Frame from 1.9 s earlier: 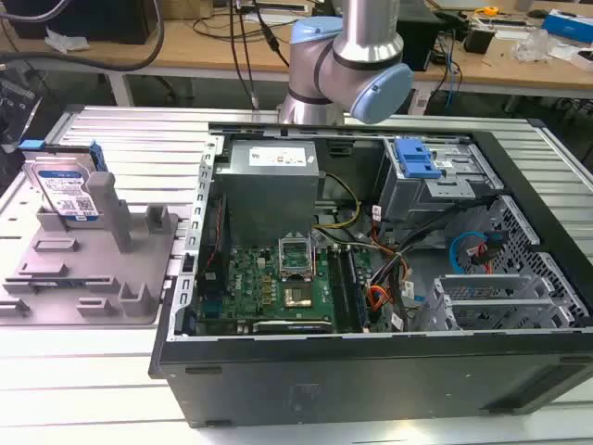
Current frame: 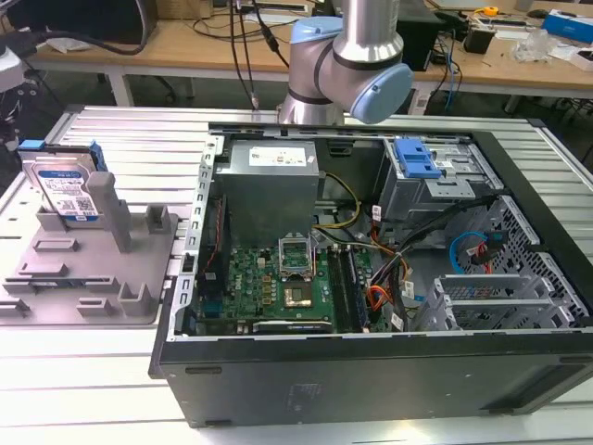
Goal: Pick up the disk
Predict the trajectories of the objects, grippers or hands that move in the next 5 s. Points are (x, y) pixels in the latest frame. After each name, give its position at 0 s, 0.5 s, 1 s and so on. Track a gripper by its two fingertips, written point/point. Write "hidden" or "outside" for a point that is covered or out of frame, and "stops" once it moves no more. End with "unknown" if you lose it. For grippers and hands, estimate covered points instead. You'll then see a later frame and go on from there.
black robot gripper: (9, 167)/(20, 146) (20, 164)/(25, 144) (30, 162)/(30, 143) (35, 161)/(33, 142) (34, 162)/(33, 142) (34, 162)/(34, 142) (35, 159)/(35, 140) (35, 152)/(46, 134) (27, 148)/(45, 130) (17, 151)/(34, 133) (20, 158)/(37, 138)

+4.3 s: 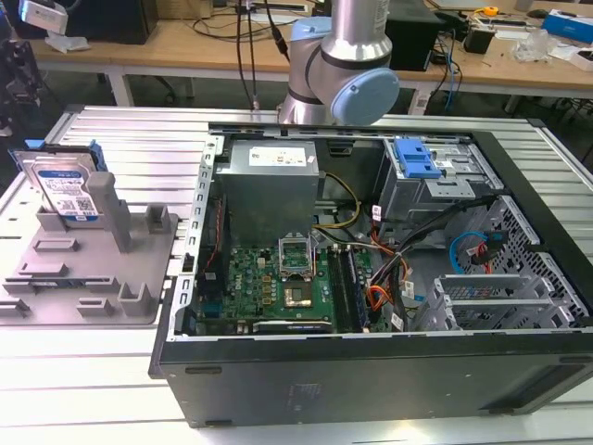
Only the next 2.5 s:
black robot gripper: (16, 148)/(33, 131) (19, 155)/(36, 136) (22, 160)/(39, 140) (25, 164)/(42, 144) (30, 169)/(45, 149) (33, 173)/(48, 154)

